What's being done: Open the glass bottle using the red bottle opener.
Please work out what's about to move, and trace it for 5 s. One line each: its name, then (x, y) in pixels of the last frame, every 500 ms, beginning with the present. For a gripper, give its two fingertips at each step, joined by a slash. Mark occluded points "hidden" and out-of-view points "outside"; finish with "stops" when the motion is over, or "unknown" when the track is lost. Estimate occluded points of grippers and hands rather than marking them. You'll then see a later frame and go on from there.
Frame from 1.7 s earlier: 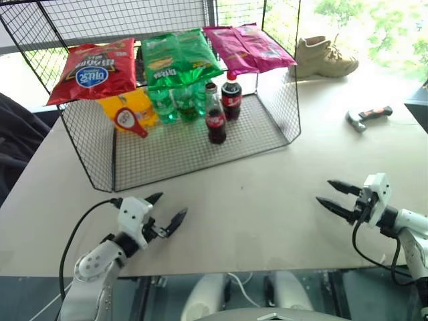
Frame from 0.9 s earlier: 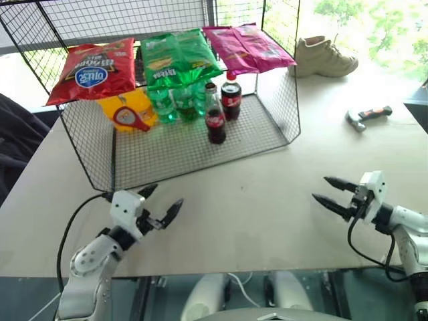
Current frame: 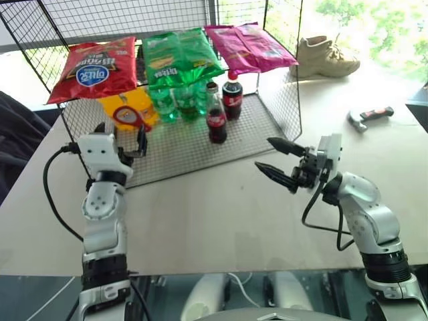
red bottle opener: (130, 118) (130, 119) (132, 117) (148, 118) (204, 143) (238, 166) (245, 171) (255, 169) (280, 143) (300, 115) (303, 115)
left gripper: (104, 122)/(142, 124) (111, 122)/(138, 118) (121, 118)/(135, 112) (144, 117)/(148, 115) (202, 143)/(205, 141) (239, 165)/(241, 163) (246, 171)/(248, 169) (236, 165)/(241, 167) (205, 134)/(222, 142) (192, 105)/(220, 110) (205, 104)/(231, 109)
right gripper: (267, 138)/(254, 162) (267, 138)/(254, 161) (268, 138)/(254, 161) (268, 138)/(254, 160) (253, 154)/(242, 173) (238, 178)/(232, 197) (238, 186)/(236, 197) (248, 183)/(247, 187) (271, 153)/(269, 156) (291, 121)/(287, 124) (293, 121)/(288, 124)

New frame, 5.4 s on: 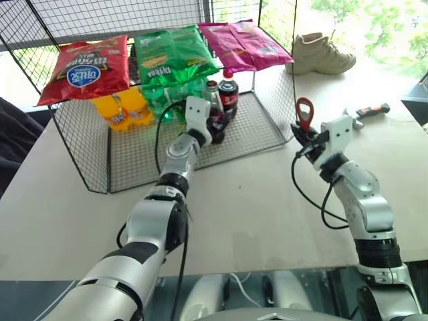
red bottle opener: (305, 115) (308, 114) (308, 114) (308, 114) (308, 115) (308, 114) (274, 126) (246, 136) (242, 142) (243, 139) (244, 138)
glass cola bottle: (215, 114) (225, 132) (233, 158) (235, 166) stops
metal bottle cap: (212, 84) (223, 102) (232, 129) (236, 138) (238, 140) (237, 140) (236, 141) (235, 141) (235, 142) (236, 140) (237, 139)
left gripper: (208, 105)/(233, 110) (227, 124)/(247, 133) (240, 148)/(258, 162) (241, 147)/(261, 166) (242, 135)/(263, 161) (246, 135)/(262, 159) (245, 138)/(260, 156) (243, 140)/(259, 154) stops
right gripper: (296, 121)/(290, 124) (299, 120)/(294, 123) (299, 120)/(294, 122) (299, 120)/(294, 123) (299, 121)/(294, 123) (299, 120)/(294, 122) (270, 124)/(266, 129) (247, 128)/(244, 135) (245, 128)/(243, 133) (246, 124)/(243, 130) (246, 122)/(244, 128)

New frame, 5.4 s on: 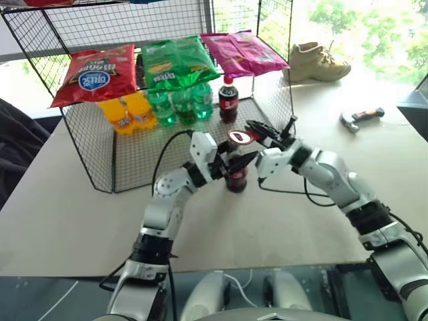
red bottle opener: (245, 137) (246, 134) (245, 130) (249, 116) (259, 119) (268, 122) (270, 131) (270, 146) (270, 161) stops
metal bottle cap: (237, 138) (240, 137) (241, 135) hidden hidden hidden hidden hidden (207, 145) stops
left gripper: (243, 138)/(258, 151) (245, 137)/(260, 150) (246, 136)/(261, 149) (247, 134)/(261, 148) (243, 138)/(260, 156) (238, 142)/(258, 164) (234, 146)/(254, 170) (228, 153)/(248, 178) (223, 160)/(242, 185) (221, 165)/(241, 189) (222, 165)/(241, 189)
right gripper: (246, 121)/(245, 127) (246, 115)/(244, 121) (245, 107)/(243, 114) (248, 90)/(244, 97) (258, 104)/(252, 109) (267, 118)/(261, 121) (272, 126)/(262, 132) (278, 135)/(262, 145) (284, 144)/(261, 159) (274, 146)/(250, 159) (270, 146)/(247, 160)

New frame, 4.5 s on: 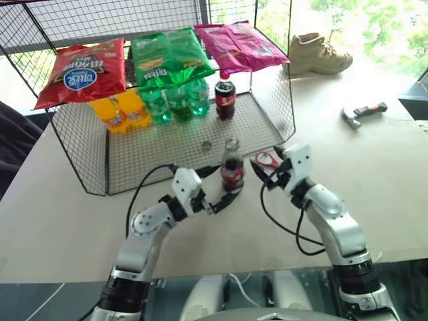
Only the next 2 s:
left gripper: (221, 165)/(241, 189) (222, 165)/(241, 189) (219, 166)/(241, 188) (182, 182)/(207, 200) (155, 202)/(181, 215)
right gripper: (274, 146)/(250, 159) (270, 146)/(247, 160) (277, 147)/(253, 160) (305, 166)/(283, 181) (316, 185)/(297, 201)

